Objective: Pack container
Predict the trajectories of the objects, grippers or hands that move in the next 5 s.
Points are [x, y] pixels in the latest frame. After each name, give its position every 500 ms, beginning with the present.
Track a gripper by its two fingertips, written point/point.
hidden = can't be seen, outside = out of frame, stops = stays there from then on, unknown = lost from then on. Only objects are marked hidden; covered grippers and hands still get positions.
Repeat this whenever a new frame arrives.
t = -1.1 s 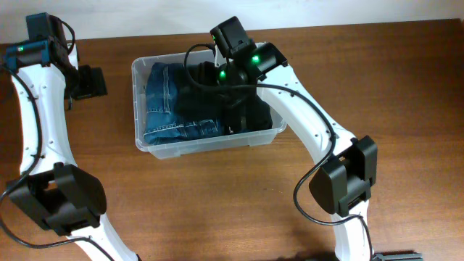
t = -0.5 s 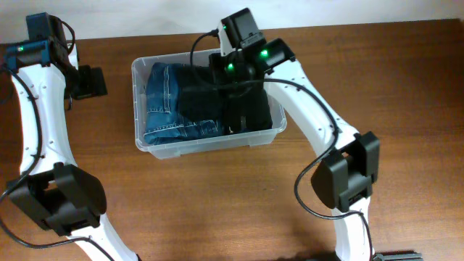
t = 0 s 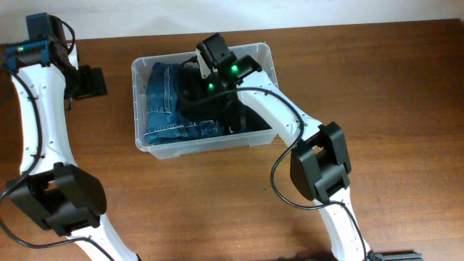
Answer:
left gripper: [55, 91]/[103, 87] [55, 91]/[103, 87] [55, 91]/[103, 87] [55, 91]/[103, 87] [55, 91]/[103, 87] [55, 91]/[103, 87] [55, 91]/[103, 87] [50, 73]/[99, 67] [36, 17]/[88, 9] [96, 100]/[145, 99] [107, 149]/[151, 146]
right gripper: [190, 106]/[204, 80] [276, 62]/[286, 29] [371, 66]/[368, 28] [352, 114]/[379, 90] [327, 149]/[377, 137] [324, 153]/[372, 142] [321, 156]/[367, 148] stops

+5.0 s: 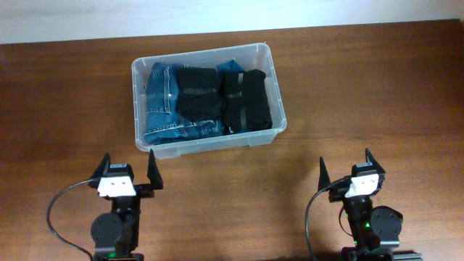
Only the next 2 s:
left gripper: [107, 152]/[152, 149] [110, 164]/[154, 163] [107, 169]/[152, 168] [102, 169]/[148, 167] [102, 169]/[148, 167]

